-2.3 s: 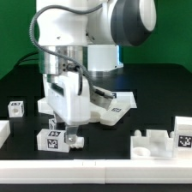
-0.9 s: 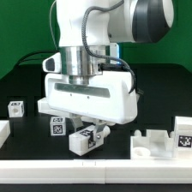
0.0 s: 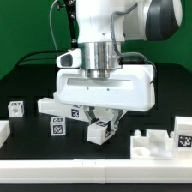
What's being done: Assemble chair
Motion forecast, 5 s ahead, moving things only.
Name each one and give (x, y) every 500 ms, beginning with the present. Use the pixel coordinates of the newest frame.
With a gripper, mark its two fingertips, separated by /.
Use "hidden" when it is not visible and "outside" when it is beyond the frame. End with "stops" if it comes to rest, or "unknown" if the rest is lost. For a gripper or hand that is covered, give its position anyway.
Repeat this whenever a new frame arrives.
white threaded chair leg: (102, 132) (102, 134) (99, 134) (99, 134) (99, 134) (99, 134) (99, 134) (99, 134) (99, 132) (91, 107) (97, 104)
gripper: (98, 128)/(110, 130) (96, 130)/(108, 132) (82, 126)/(108, 129) (79, 120)/(108, 122) (79, 119)/(108, 122) (69, 122)/(98, 125) (78, 129)/(107, 133) (83, 140)/(111, 145) (89, 141)/(102, 143) (83, 115)/(97, 116) (86, 106)/(102, 106)

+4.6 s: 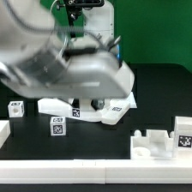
white threaded chair leg: (88, 98) (99, 106) (154, 104) (146, 106) (144, 110) (147, 110) (145, 116) (144, 123) (144, 129) (145, 132) (144, 131)
gripper: (83, 107)/(97, 107) (89, 107)/(104, 107) (139, 94)/(158, 92) (132, 95)/(151, 93) (131, 97)/(149, 96) (137, 92)/(156, 90) (138, 102)/(157, 101) (136, 108)/(155, 108) (136, 112)/(155, 113) (137, 117)/(156, 118) (130, 115)/(157, 116)

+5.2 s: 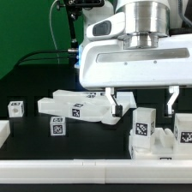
white threaded chair leg: (144, 130) (144, 130) (144, 130) (144, 131) (146, 134) stops
gripper: (124, 115)/(160, 115) (123, 119)/(164, 119) (131, 120)/(163, 121) (137, 121)/(151, 124) (142, 122)/(146, 129) (136, 119)/(159, 130) (129, 122)/(166, 128) (132, 126)/(166, 128) (139, 126)/(152, 131) (142, 125)/(148, 132) (132, 122)/(165, 130)

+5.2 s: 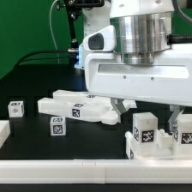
gripper: (129, 123)/(166, 129) (126, 129)/(167, 128) (136, 129)/(154, 131) (135, 128)/(145, 134) (136, 127)/(143, 135) (137, 123)/(170, 132) (124, 126)/(166, 128) (133, 128)/(153, 129) (133, 127)/(148, 131) (137, 125)/(141, 131) (135, 123)/(153, 135)

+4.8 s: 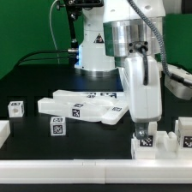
gripper: (137, 124)/(142, 134) (133, 123)/(161, 134) (131, 127)/(172, 132) (138, 128)/(158, 132) (140, 128)/(150, 134) (149, 128)/(149, 135) (144, 126)/(161, 138) (131, 127)/(166, 135) (132, 129)/(159, 132) (136, 129)/(151, 133) (140, 127)/(143, 134)

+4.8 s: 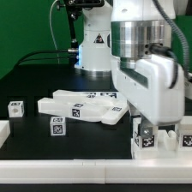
gripper: (138, 127)/(145, 134) (142, 126)/(142, 133) (147, 114)/(150, 128) (149, 110)/(153, 123) (151, 104)/(172, 112) (147, 103)/(182, 108) (136, 107)/(177, 106) (133, 107)/(173, 106) (111, 110)/(150, 111) (118, 129)/(156, 131) (115, 145)/(153, 148)

